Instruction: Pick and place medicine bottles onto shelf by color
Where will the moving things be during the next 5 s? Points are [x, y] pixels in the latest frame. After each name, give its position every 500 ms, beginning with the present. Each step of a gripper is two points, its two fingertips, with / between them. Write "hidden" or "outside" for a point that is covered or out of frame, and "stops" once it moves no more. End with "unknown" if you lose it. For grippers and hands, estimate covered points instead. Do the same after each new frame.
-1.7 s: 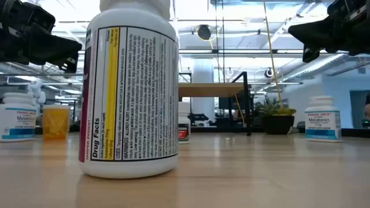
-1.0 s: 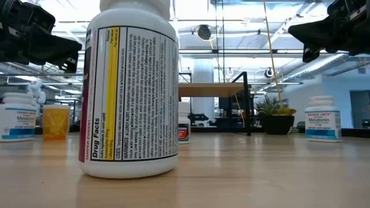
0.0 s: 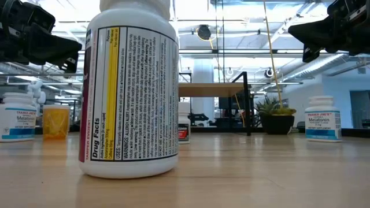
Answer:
robot's left gripper: [79, 46]/[76, 45] [79, 46]/[76, 45] [84, 40]/[82, 40] [98, 43]/[98, 41] [102, 38]/[102, 36] outside [139, 14]/[143, 7] [88, 60]/[97, 57] [60, 90]/[77, 91] [54, 104]/[73, 105] [55, 115]/[73, 115]
robot's right gripper: [289, 38]/[289, 38] [290, 27]/[290, 27] [295, 17]/[295, 17] [295, 26]/[295, 26] [265, 3]/[265, 3] [285, 49]/[292, 60] [240, 29]/[248, 49] [240, 34]/[249, 50] [237, 30]/[245, 47] stops

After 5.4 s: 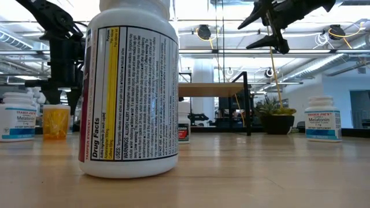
robot's left gripper: [60, 115]/[71, 115] [86, 83]/[94, 82] [117, 54]/[123, 52] [140, 67]/[142, 65] [144, 76]/[143, 75] [141, 77]/[141, 76] [139, 54]/[142, 54] [107, 41]/[116, 32] [70, 86]/[80, 80] [54, 110]/[70, 107] [52, 117]/[65, 114]
robot's right gripper: [238, 29]/[246, 47] [236, 24]/[243, 42] [235, 21]/[241, 39] [235, 20]/[241, 39] [235, 20]/[241, 39] [235, 21]/[241, 39] [235, 24]/[241, 41] [235, 20]/[239, 36] [232, 30]/[235, 45] [231, 26]/[234, 42] [231, 27]/[235, 43]

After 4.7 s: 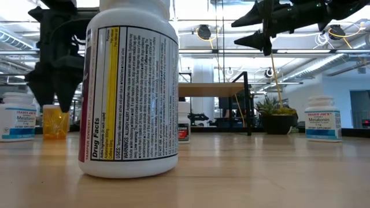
orange pill bottle with white cap: [56, 122] [53, 122] [59, 109] hidden hidden hidden hidden hidden hidden hidden hidden
robot's left gripper: [47, 115]/[64, 113] [51, 116]/[60, 115] [58, 104]/[67, 101] [118, 45]/[125, 37] [133, 66]/[141, 64] [135, 72]/[142, 70] [134, 73]/[144, 69] [123, 64]/[135, 63] [78, 52]/[95, 48] [19, 94]/[42, 95] outside/[23, 113]
robot's right gripper: [231, 26]/[234, 42] [230, 23]/[234, 39] [230, 20]/[234, 36] [230, 20]/[234, 36] [230, 20]/[234, 36] [230, 21]/[234, 37] [231, 23]/[235, 39] [231, 24]/[235, 40] [231, 23]/[234, 39] [226, 32]/[230, 47] [222, 36]/[226, 52]

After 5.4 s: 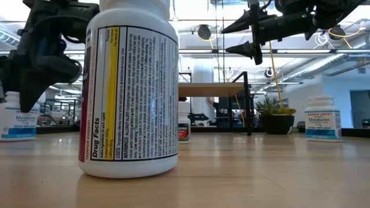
white melatonin bottle: [18, 116] [83, 58] hidden hidden hidden hidden hidden hidden hidden hidden hidden
robot's left gripper: [10, 109]/[22, 111] [82, 59]/[86, 54] [124, 57]/[125, 53] [129, 66]/[127, 64] [131, 67]/[129, 65] [123, 65]/[121, 65] [119, 56]/[123, 55] [89, 22]/[100, 11] outside outside outside
robot's right gripper: [222, 33]/[225, 50] [222, 31]/[225, 48] [222, 29]/[224, 46] [221, 26]/[223, 43] [221, 25]/[223, 42] [220, 20]/[221, 39] [220, 29]/[223, 46] [221, 37]/[225, 53] [219, 21]/[225, 43] [217, 33]/[227, 56] [213, 30]/[222, 54]

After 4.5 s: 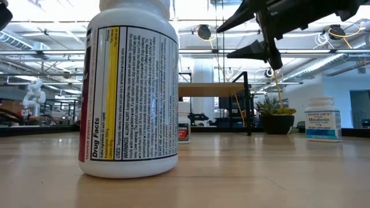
orange pill bottle with white cap: hidden hidden hidden hidden hidden [1, 130] hidden hidden [21, 121] hidden hidden
robot's left gripper: outside outside outside outside outside outside outside outside [4, 139]/outside [113, 44]/[105, 28] outside
robot's right gripper: [217, 33]/[227, 56] [213, 30]/[222, 54] [212, 28]/[221, 52] [212, 27]/[220, 50] [215, 17]/[221, 40] [213, 13]/[218, 38] outside outside outside outside outside

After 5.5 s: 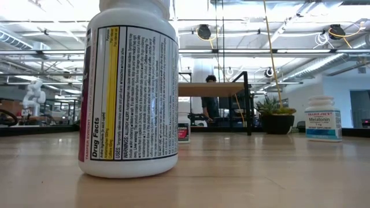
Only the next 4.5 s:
robot's left gripper: outside outside [157, 5]/outside [132, 45]/[138, 33] [100, 72]/[109, 63] [96, 75]/[106, 66] [97, 76]/[108, 67] [96, 76]/[107, 68] [89, 79]/[96, 73] [92, 75]/[97, 67]
robot's right gripper: outside outside outside outside [163, 50]/[167, 55] [156, 68]/[159, 71] [157, 74]/[160, 77] [155, 68]/[160, 73] [157, 4]/[158, 16] outside/[142, 18]

